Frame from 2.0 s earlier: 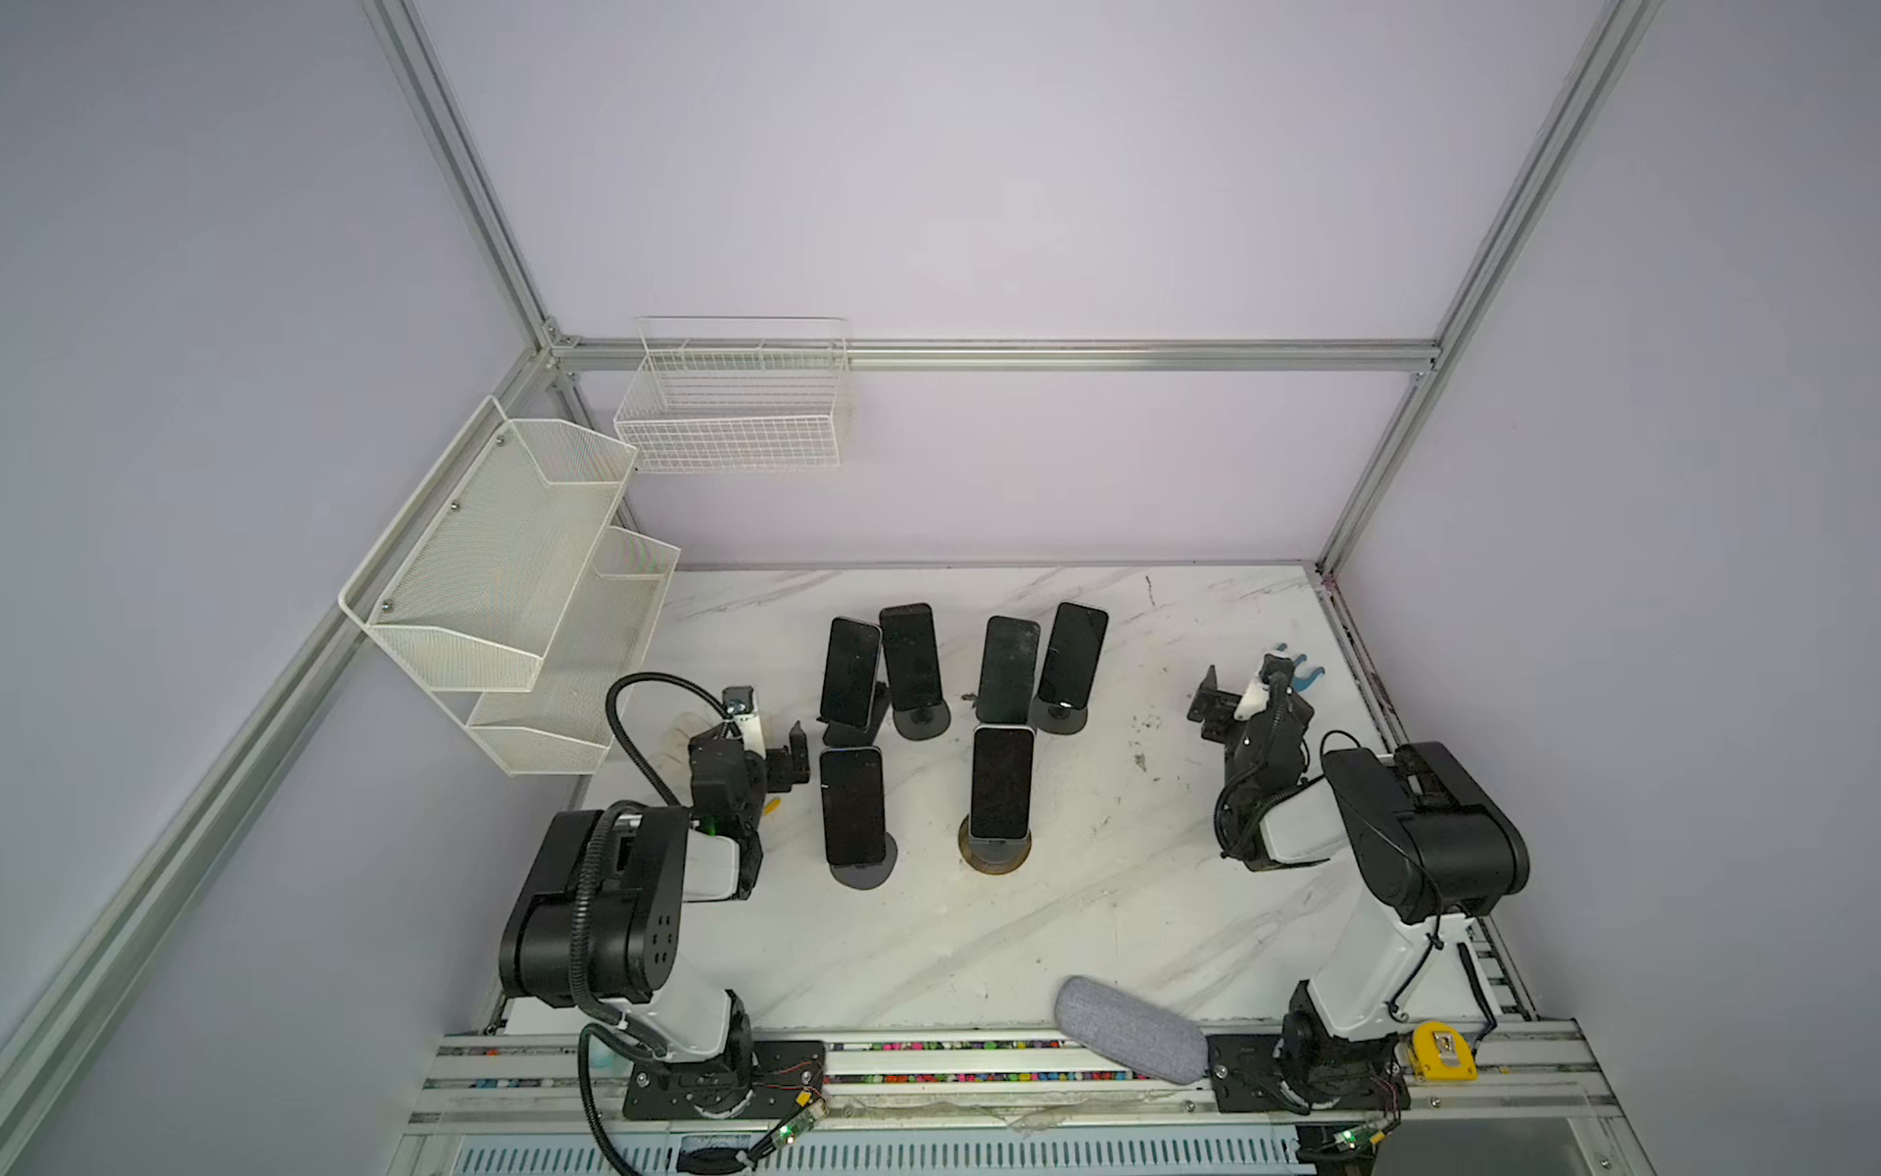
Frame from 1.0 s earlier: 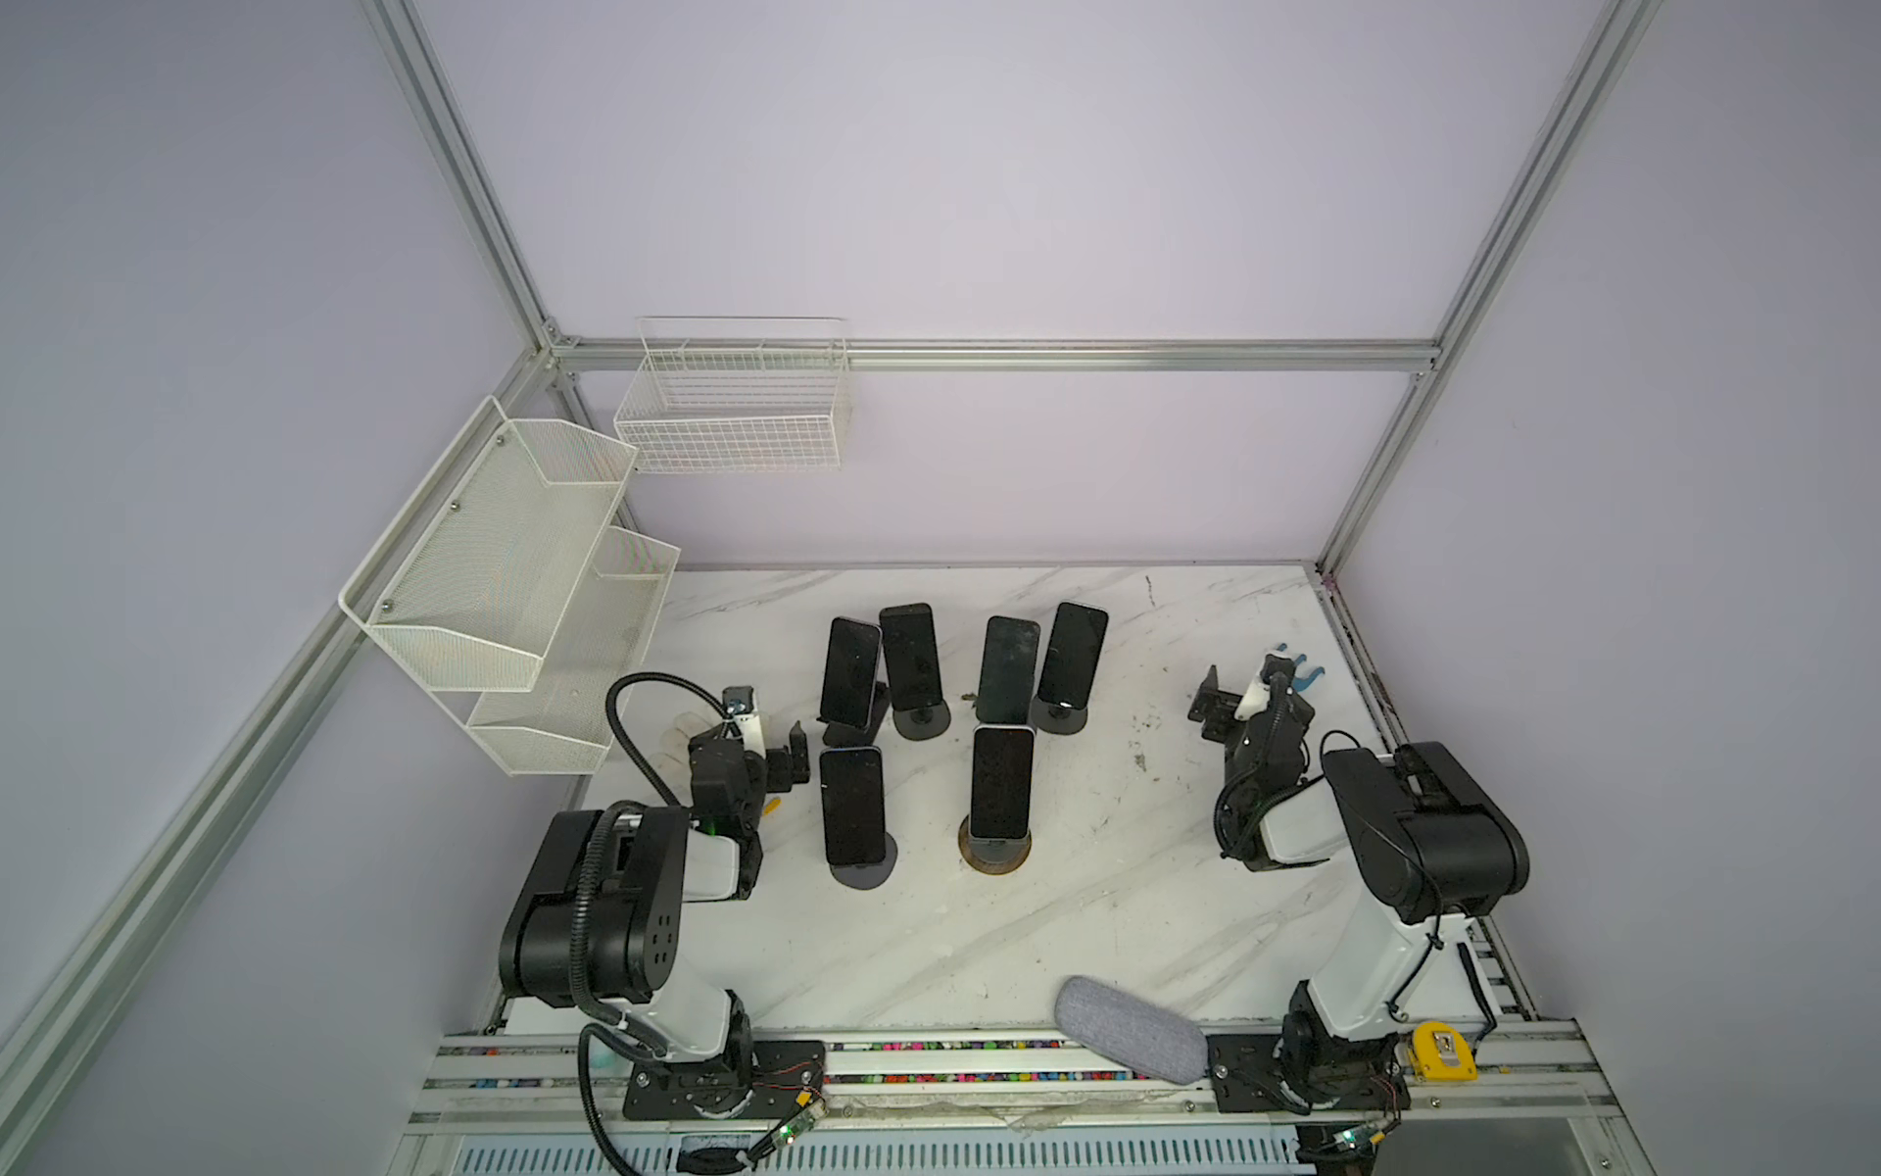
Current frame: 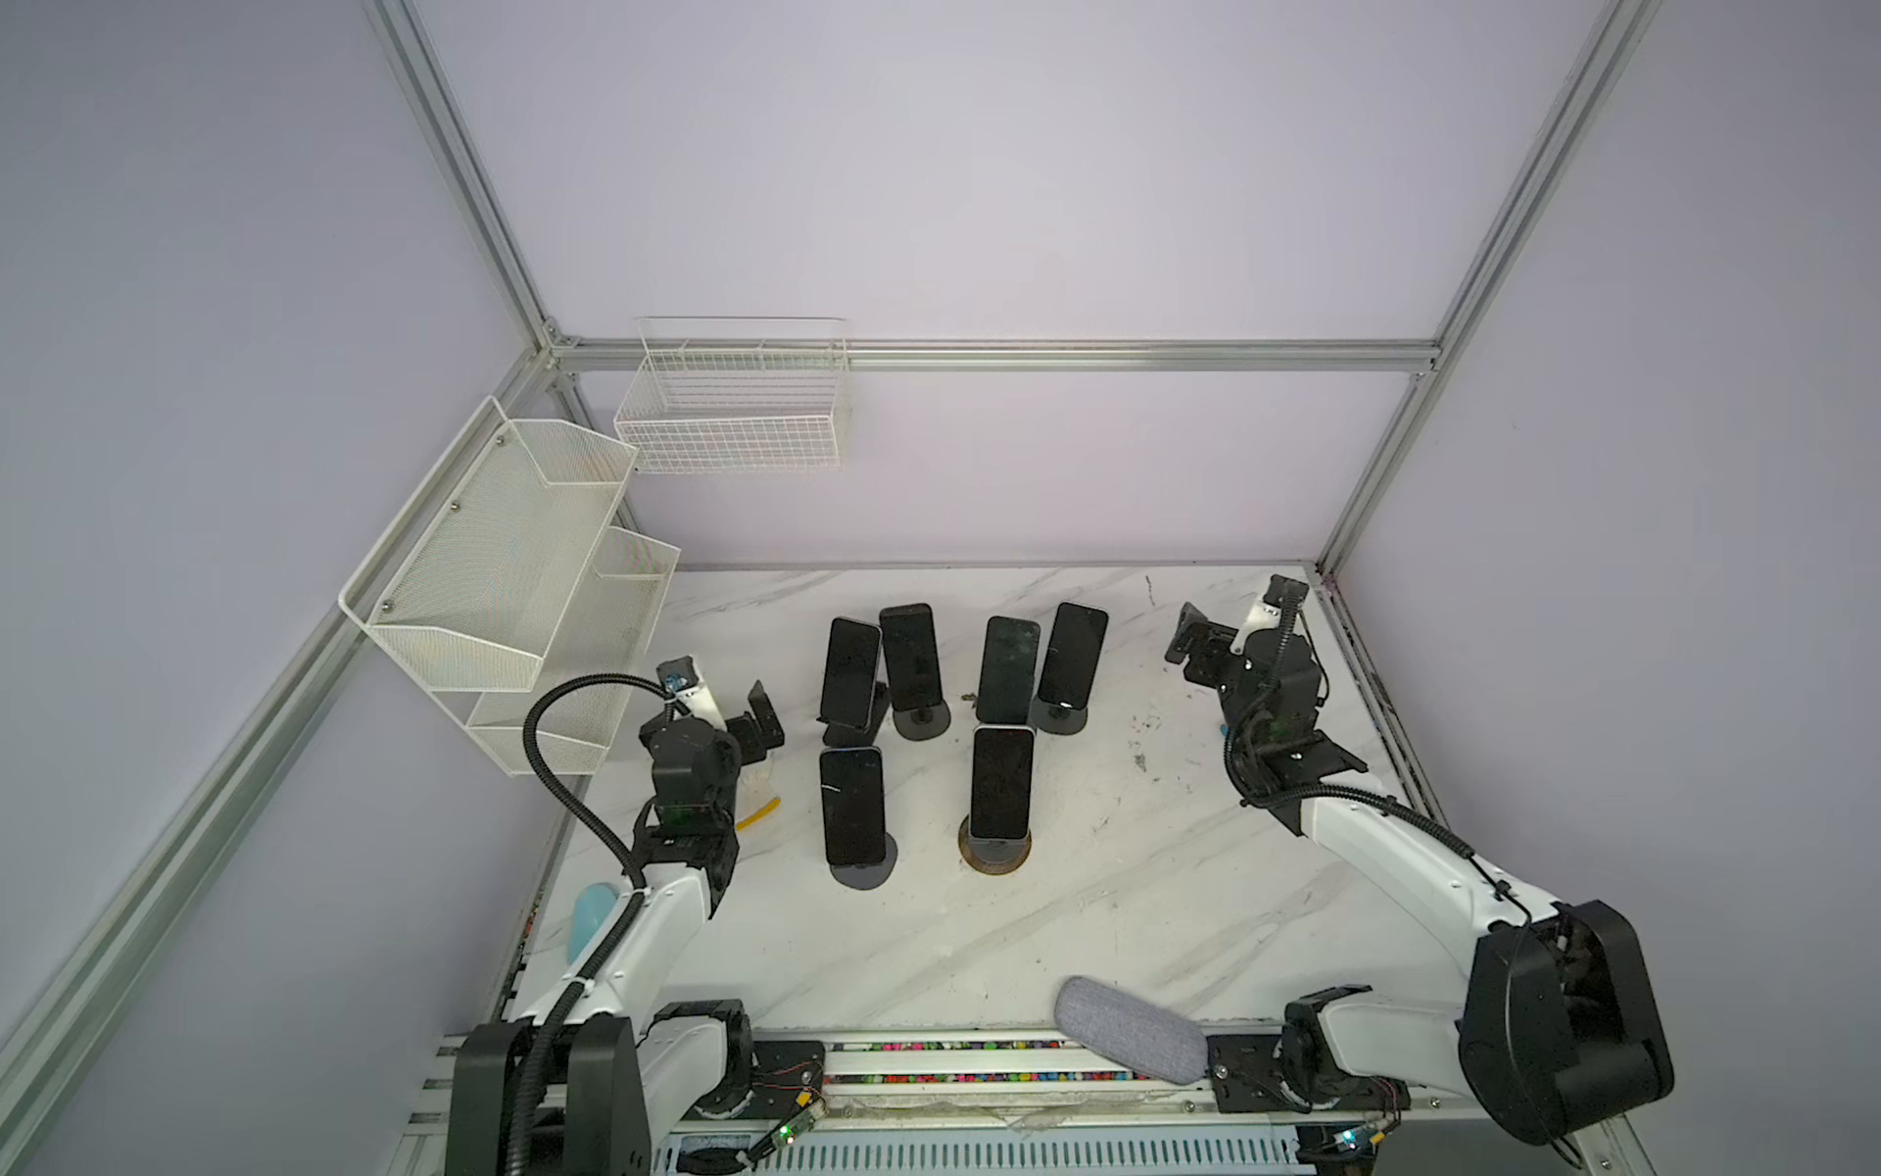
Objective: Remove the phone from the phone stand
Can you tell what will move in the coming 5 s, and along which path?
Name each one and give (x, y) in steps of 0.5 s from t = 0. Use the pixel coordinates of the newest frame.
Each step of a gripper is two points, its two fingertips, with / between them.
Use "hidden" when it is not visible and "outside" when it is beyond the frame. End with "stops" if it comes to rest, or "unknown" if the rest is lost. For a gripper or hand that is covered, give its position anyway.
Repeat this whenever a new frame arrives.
robot's left gripper: (681, 705)/(758, 685) (711, 624)/(782, 601) (778, 611)/(838, 598) (808, 608)/(870, 606) (822, 606)/(885, 614) (830, 631)/(894, 646) (829, 643)/(892, 657) (828, 645)/(886, 659) (832, 647)/(882, 658) (827, 644)/(874, 653) (815, 639)/(865, 645)
robot's right gripper: (1188, 607)/(1259, 627) (1161, 660)/(1227, 672) (1093, 700)/(1150, 693) (1084, 694)/(1138, 683) (1089, 692)/(1145, 682) stops

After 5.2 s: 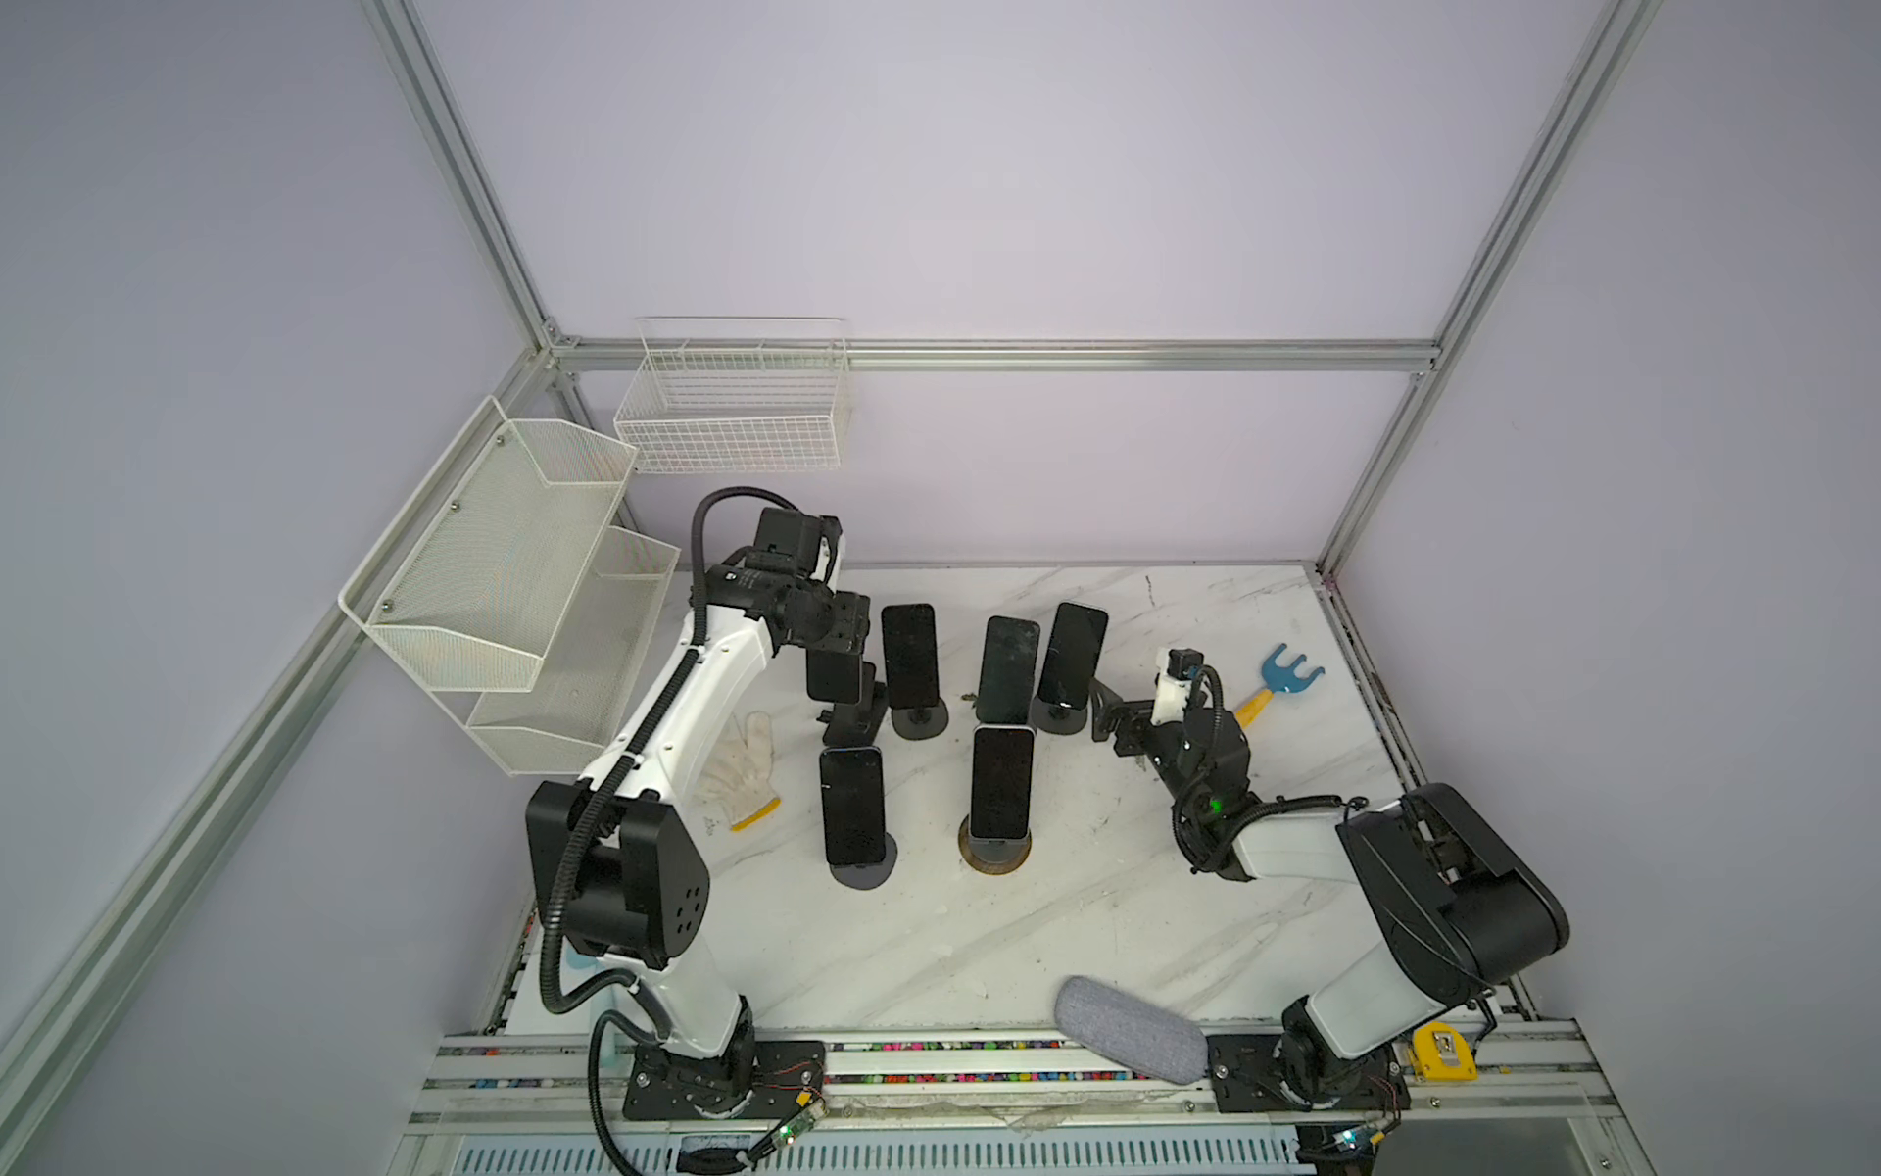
black phone with purple edge: (835, 647) (873, 617) (955, 603) (1045, 656) (1124, 733) (1136, 799) (1123, 841) (1109, 863) (1105, 874) (1100, 882) (1089, 889)
robot's left gripper: (814, 622)/(866, 627) (847, 590)/(897, 587) (928, 575)/(974, 570) (1028, 619)/(1074, 623) (1114, 684)/(1163, 710) (1149, 739)/(1191, 783) (1120, 802)/(1154, 848) (1115, 820)/(1146, 867) (1118, 829)/(1147, 878) (1116, 838)/(1142, 889) (1105, 853)/(1129, 903)
robot's right gripper: (1092, 683)/(1154, 678) (1088, 684)/(1149, 676) (1104, 597)/(1164, 589) (1173, 635)/(1242, 654) (1243, 674)/(1304, 717) (1224, 698)/(1282, 732) (1203, 701)/(1260, 725) stops

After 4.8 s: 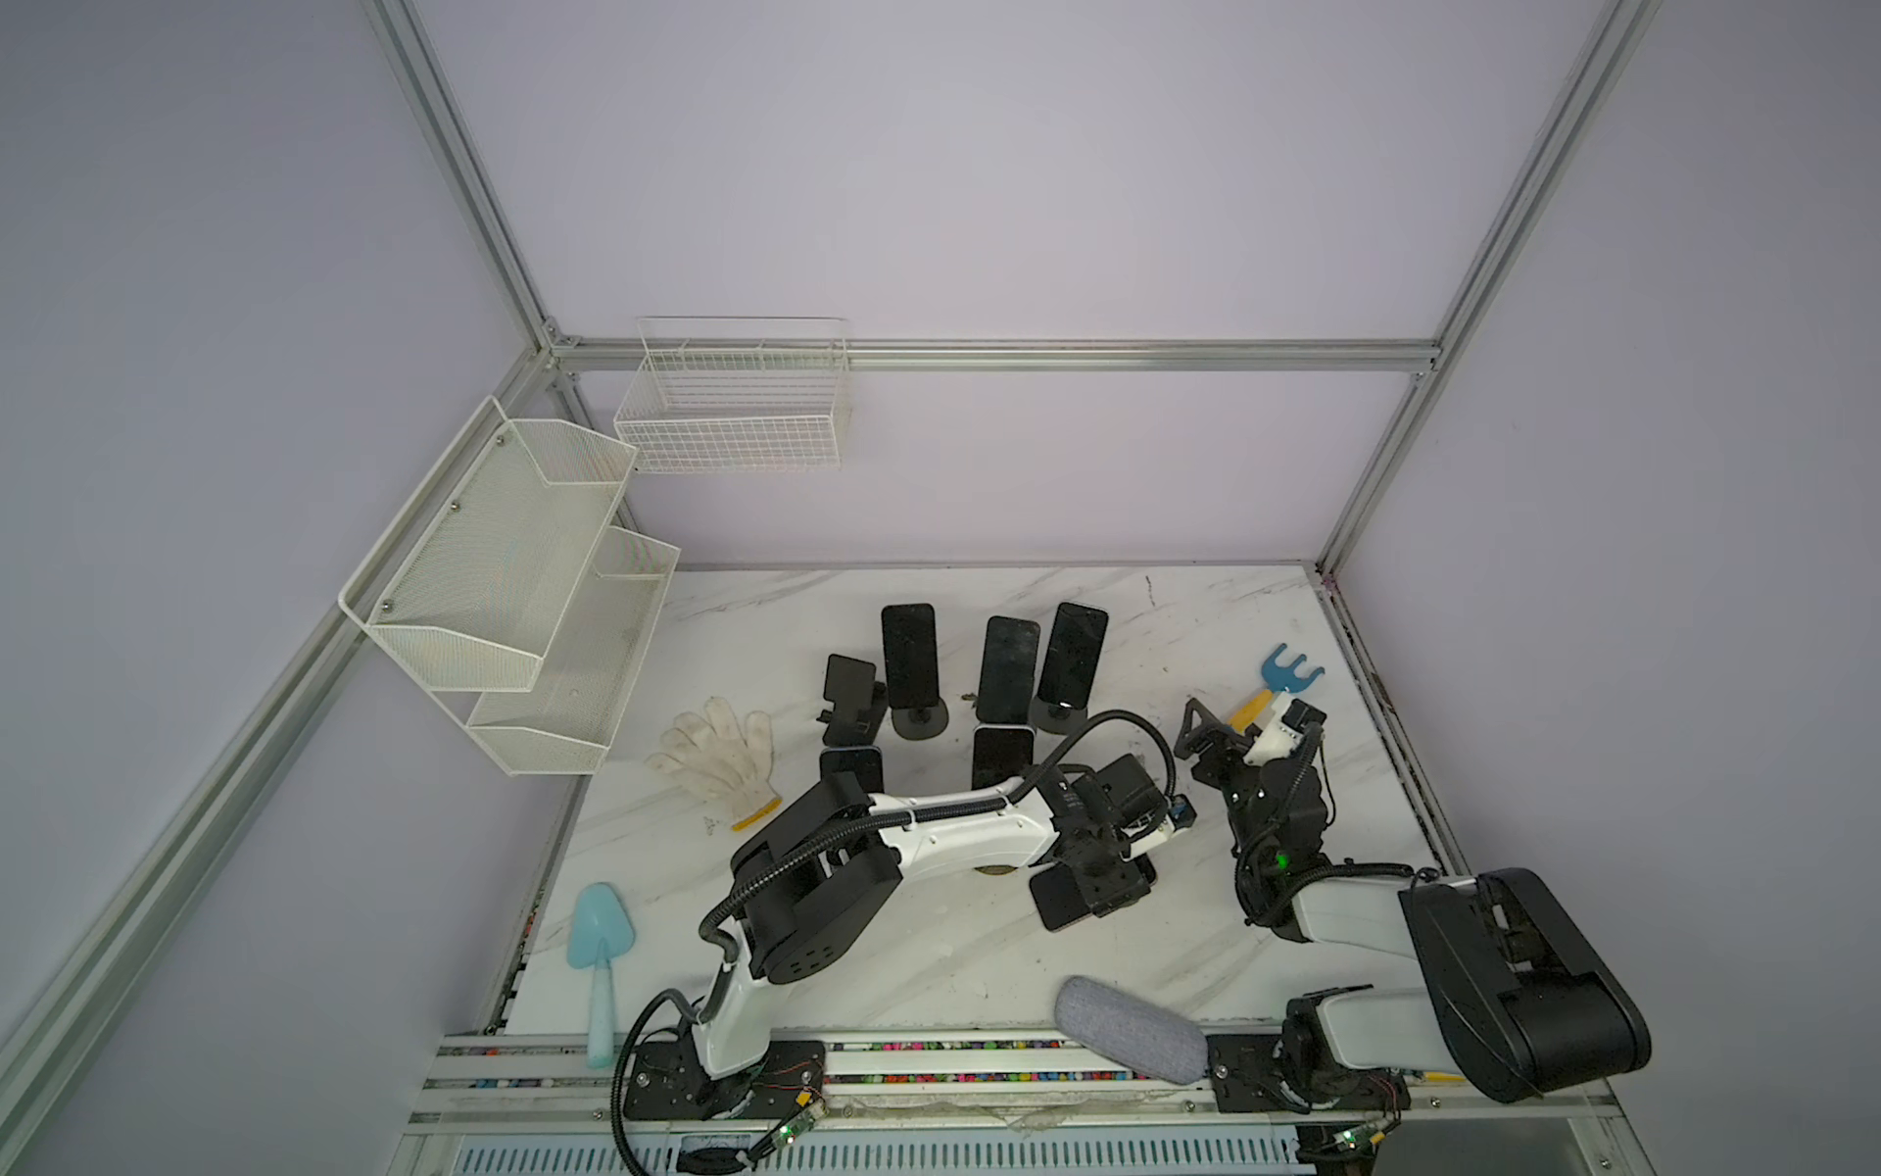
robot's left gripper: (1107, 849)/(1131, 899) (1102, 858)/(1126, 908) (1101, 861)/(1125, 910) (1103, 860)/(1127, 909) (1107, 860)/(1135, 918) (1125, 806)/(1164, 881) (1048, 676)/(1110, 749) (869, 664)/(956, 683) (794, 769)/(882, 756) (809, 768)/(893, 762) (814, 777)/(893, 774)
robot's right gripper: (1193, 702)/(1248, 727) (1191, 704)/(1246, 727) (1192, 701)/(1248, 726) (1192, 701)/(1246, 725) (1188, 700)/(1243, 721) (1186, 701)/(1241, 722) (1180, 702)/(1234, 722) (1163, 703)/(1218, 719) stops

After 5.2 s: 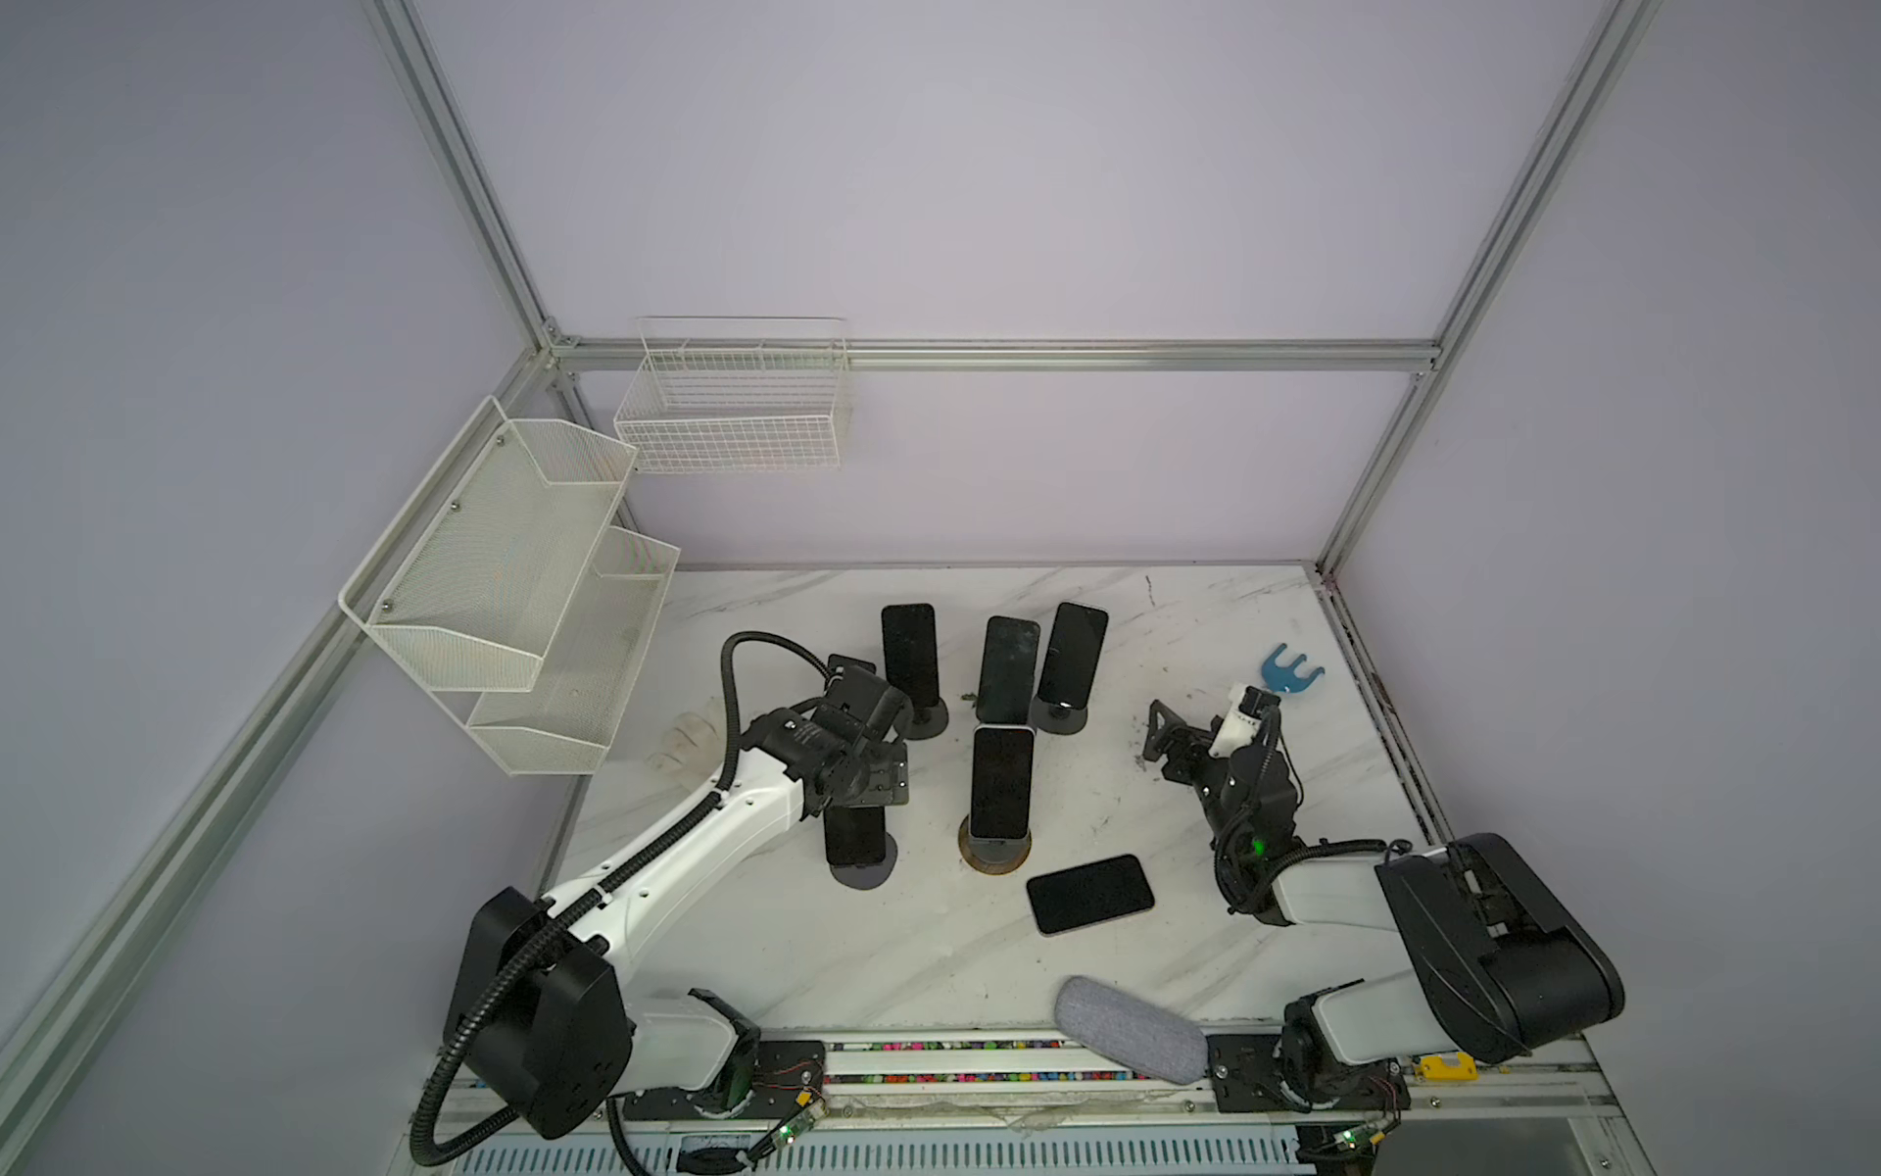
black phone: (852, 806) (852, 806) (852, 806) (852, 806) (850, 808) (860, 786) (921, 757) (1006, 749) (1074, 768) (1096, 785) (1104, 797)
robot's left gripper: (819, 782)/(891, 778) (828, 789)/(885, 784) (812, 792)/(890, 785) (814, 787)/(889, 781) (823, 781)/(880, 777) (831, 766)/(889, 769) (883, 717)/(940, 730) (1013, 697)/(1063, 729) (1086, 724)/(1129, 761) (1103, 746)/(1142, 784) (1111, 757)/(1144, 798)
robot's right gripper: (1154, 705)/(1211, 719) (1155, 705)/(1212, 719) (1154, 705)/(1212, 719) (1154, 705)/(1212, 719) (1153, 705)/(1212, 720) (1156, 702)/(1215, 718) (1156, 702)/(1216, 718) (1175, 698)/(1234, 724) (1187, 698)/(1245, 728) (1215, 705)/(1267, 743) (1242, 713)/(1288, 758)

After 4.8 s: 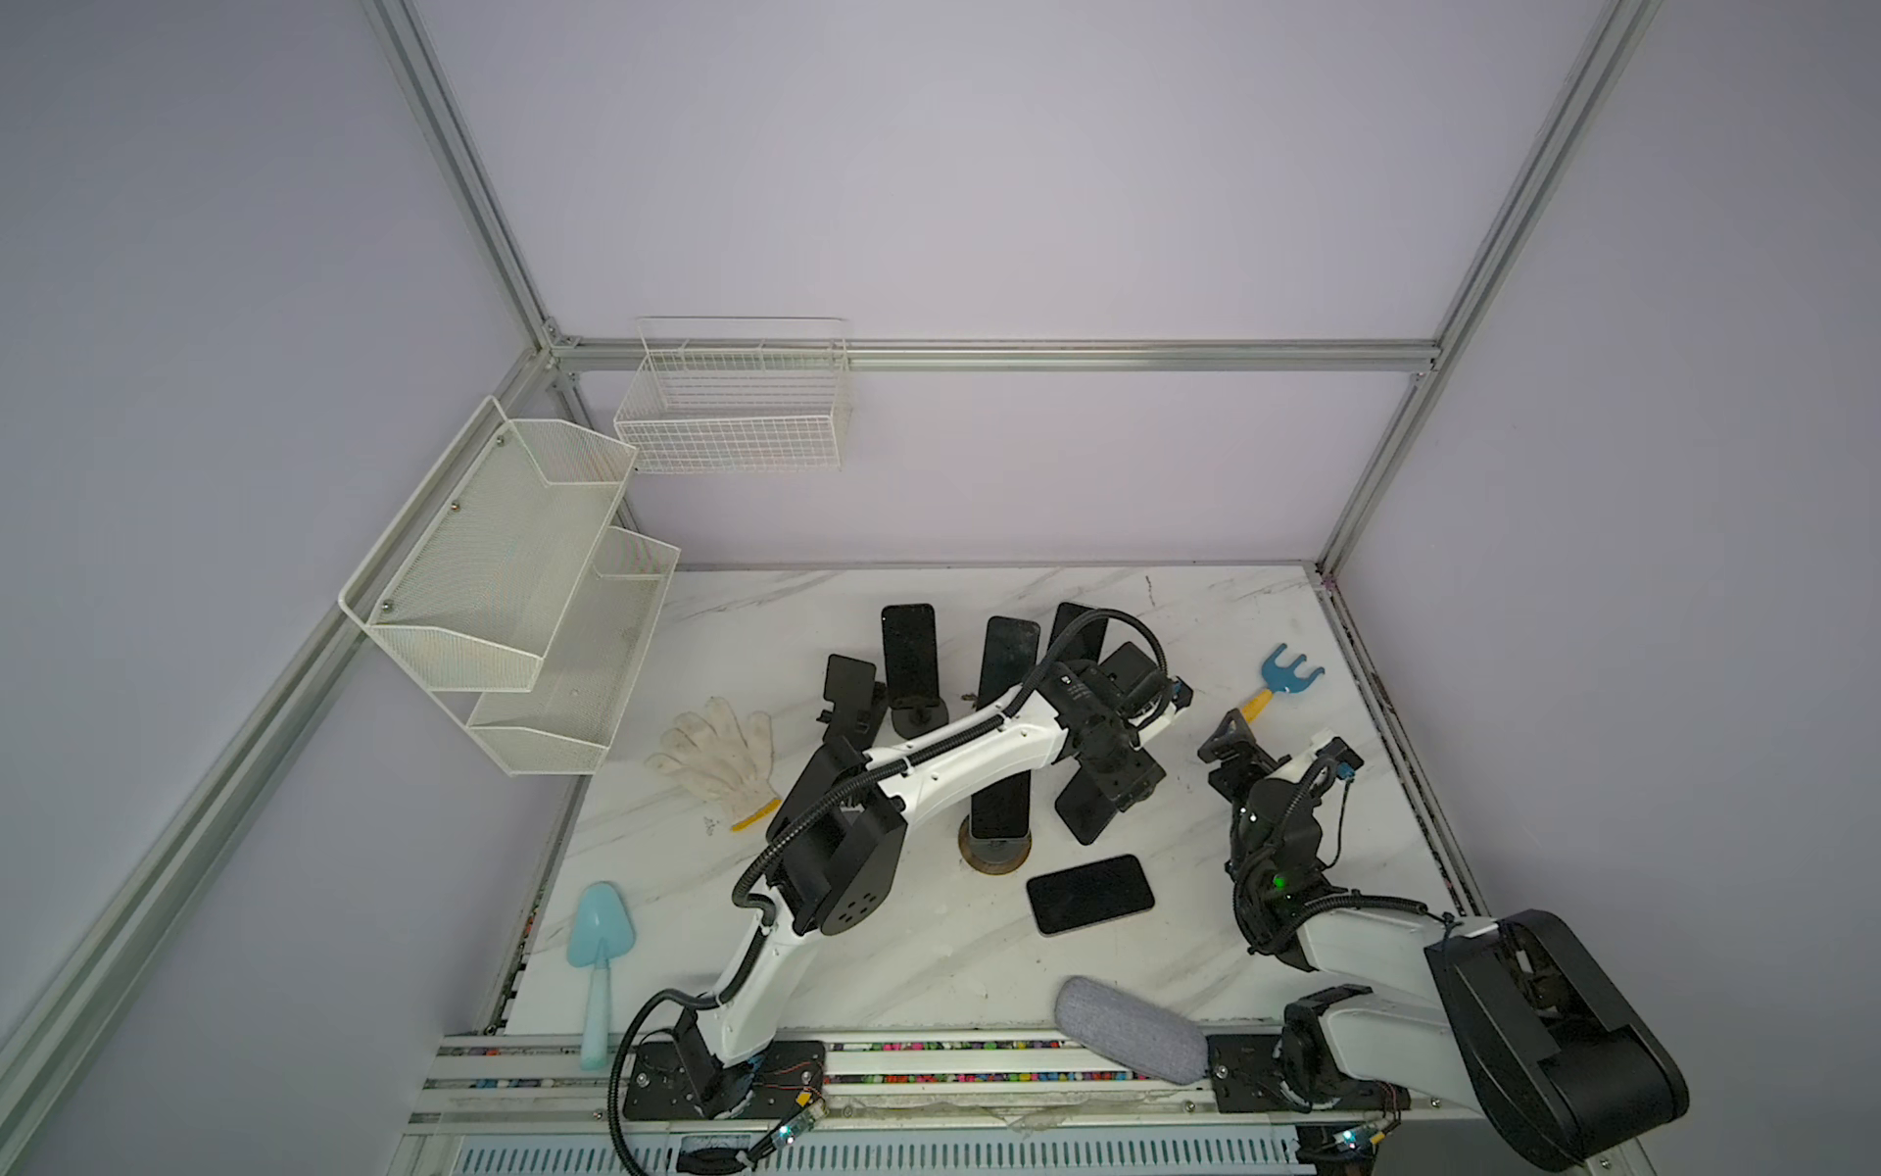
robot's left gripper: (1112, 752)/(1147, 791) (1113, 766)/(1142, 808) (1119, 769)/(1147, 813) stops

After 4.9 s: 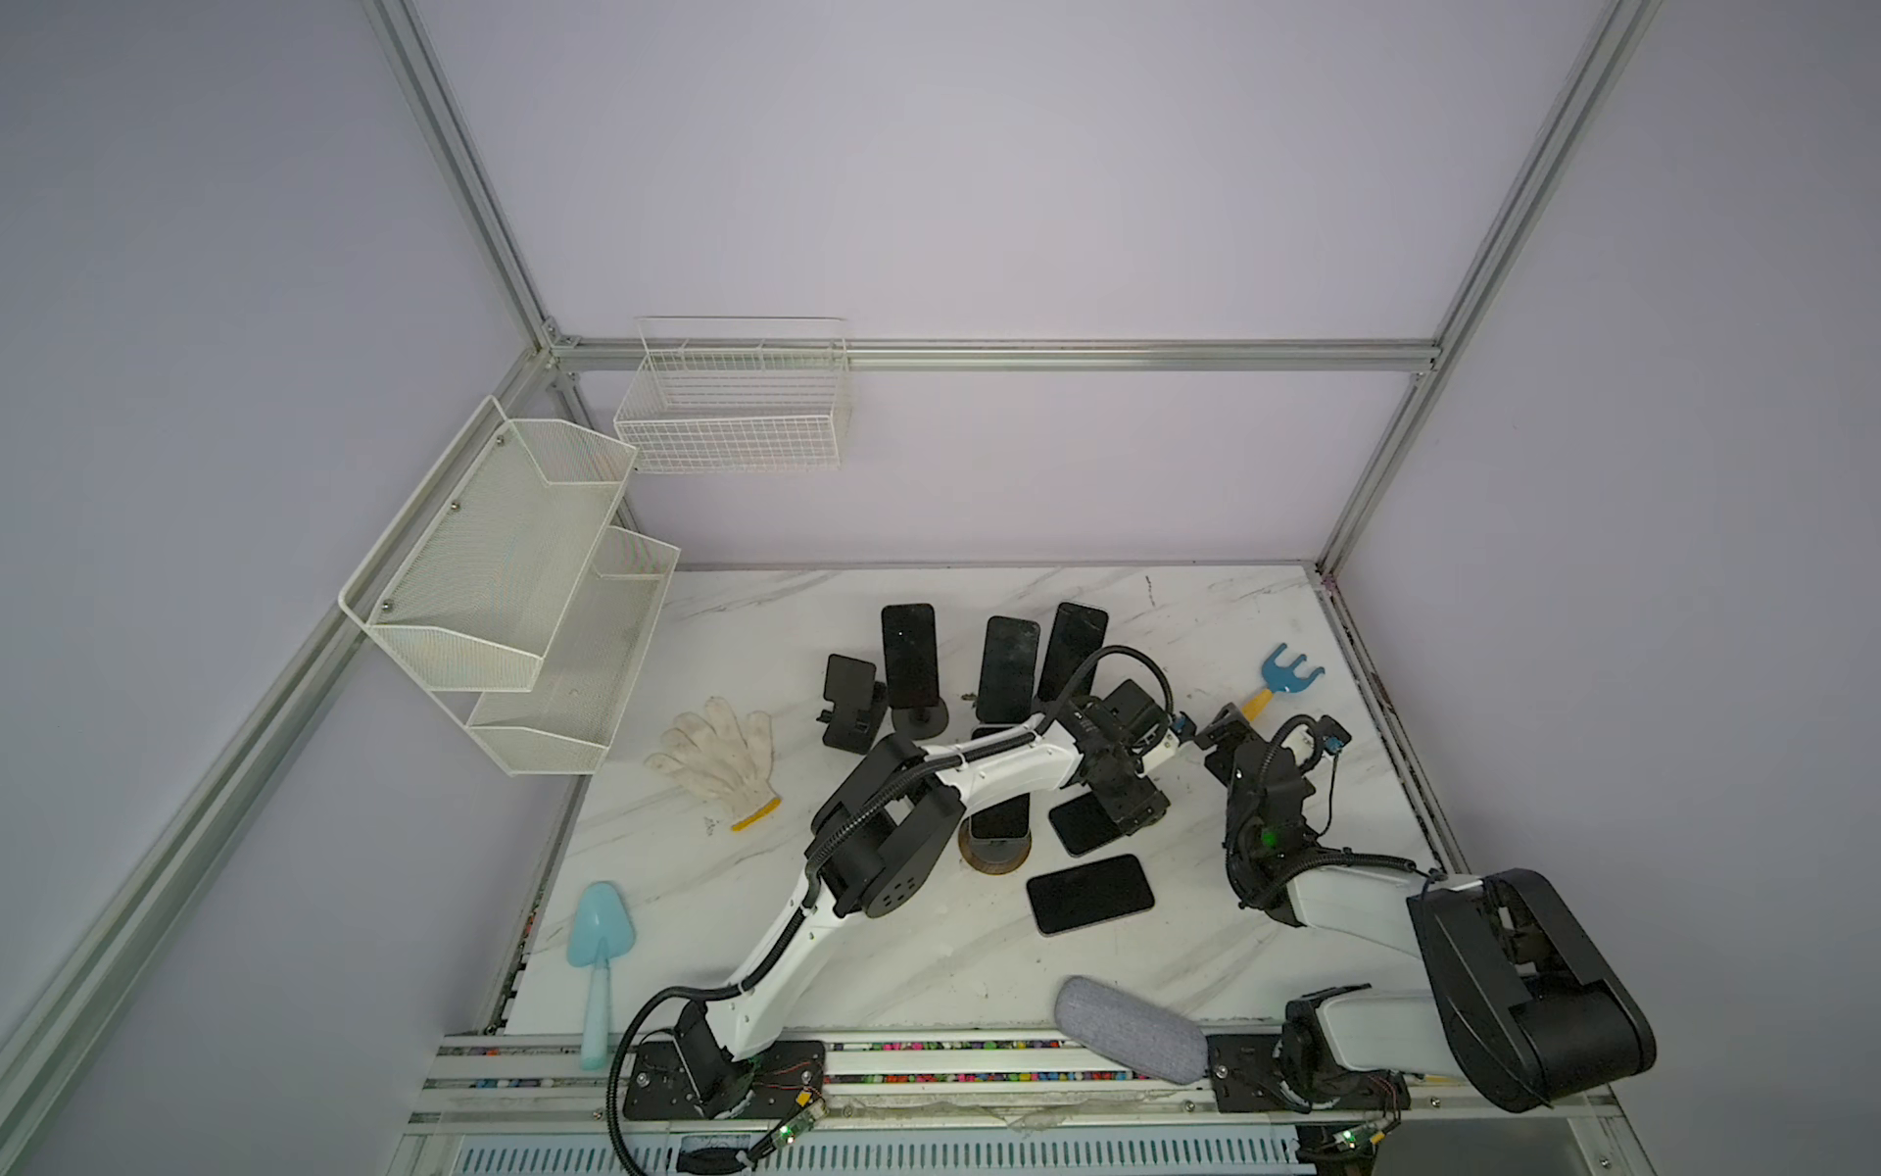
robot's left gripper: (1124, 779)/(1156, 823) (1134, 722)/(1175, 773) (984, 618)/(1060, 658) (809, 668)/(884, 652) (748, 710)/(820, 682) (732, 711)/(804, 681) (736, 713)/(807, 681) (746, 716)/(815, 685) stops
robot's right gripper: (1229, 707)/(1277, 754) (1222, 709)/(1272, 754) (1195, 673)/(1248, 712) (1088, 614)/(1155, 638) (947, 728)/(1025, 735) (959, 744)/(1040, 754) (959, 752)/(1038, 764) (972, 742)/(1044, 754) (974, 749)/(1034, 753) (970, 755)/(1029, 752) (975, 729)/(1036, 720)

